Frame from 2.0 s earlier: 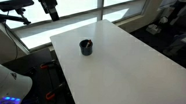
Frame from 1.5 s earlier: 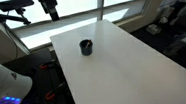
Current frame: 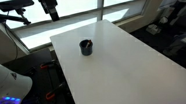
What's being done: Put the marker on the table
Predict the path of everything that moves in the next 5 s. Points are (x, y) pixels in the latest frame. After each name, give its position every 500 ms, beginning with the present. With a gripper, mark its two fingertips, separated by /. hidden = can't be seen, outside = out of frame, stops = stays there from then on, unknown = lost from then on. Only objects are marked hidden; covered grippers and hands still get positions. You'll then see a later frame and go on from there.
gripper: (57, 20)/(49, 13) (63, 21)/(54, 14) (78, 24)/(66, 17) (82, 26)/(69, 18) (83, 27)/(70, 20) (89, 34)/(75, 27) (97, 34)/(82, 28) (97, 34)/(84, 28) (97, 35)/(85, 30) (99, 37)/(87, 32) (98, 38)/(86, 33)

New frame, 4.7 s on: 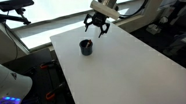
gripper: (99, 37)/(87, 32) (98, 41)/(86, 36) (100, 44)/(89, 40) (100, 41)/(90, 38) (99, 41)/(89, 38) (97, 41)/(87, 38) (94, 43)/(87, 41) (92, 42)/(91, 42) (94, 43)/(90, 41) (96, 43)/(86, 39) (93, 42)/(84, 38)

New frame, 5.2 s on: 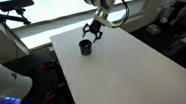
gripper: (93, 43)/(84, 38) (92, 42)/(82, 38) (90, 46)/(81, 40) (93, 45)/(84, 39) (90, 42)/(80, 37) (89, 43)/(79, 37) (89, 43)/(79, 37) (89, 43)/(79, 38) (91, 44)/(80, 39) (90, 47)/(80, 41) (89, 48)/(82, 44)

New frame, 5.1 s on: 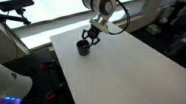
red-capped marker: (84, 47) (81, 44) (80, 46) stops
gripper: (89, 48)/(82, 44) (87, 48)/(86, 47) (88, 49)/(84, 46) (90, 49)/(82, 45) (91, 48)/(81, 43) (90, 46)/(81, 40) (90, 43)/(80, 38) (88, 42)/(78, 37) (88, 42)/(78, 37) (87, 43)/(77, 38) (87, 42)/(77, 38)

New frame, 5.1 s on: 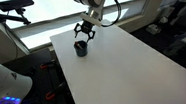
gripper: (87, 43)/(76, 38) (82, 45)/(72, 40) (81, 46)/(72, 41) (81, 47)/(72, 42) (80, 47)/(73, 43) (82, 47)/(73, 42) (81, 47)/(75, 44) (80, 46)/(77, 44) (80, 45)/(77, 44) (81, 45)/(78, 43) (82, 43)/(79, 42)

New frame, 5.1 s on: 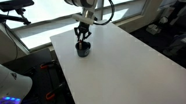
red-capped marker: (81, 47) (81, 47) (81, 47) (79, 48) (78, 48) (79, 46) (78, 40) (80, 39) (82, 50) (85, 61) (85, 66)
gripper: (82, 43)/(79, 41) (82, 42)/(78, 41) (83, 44)/(76, 41) (81, 43)/(78, 42) (81, 43)/(78, 43) (81, 41)/(79, 41) (80, 34)/(77, 34) (80, 32)/(78, 32) (85, 44)/(83, 44) (87, 57)/(85, 56) (88, 63)/(86, 62)

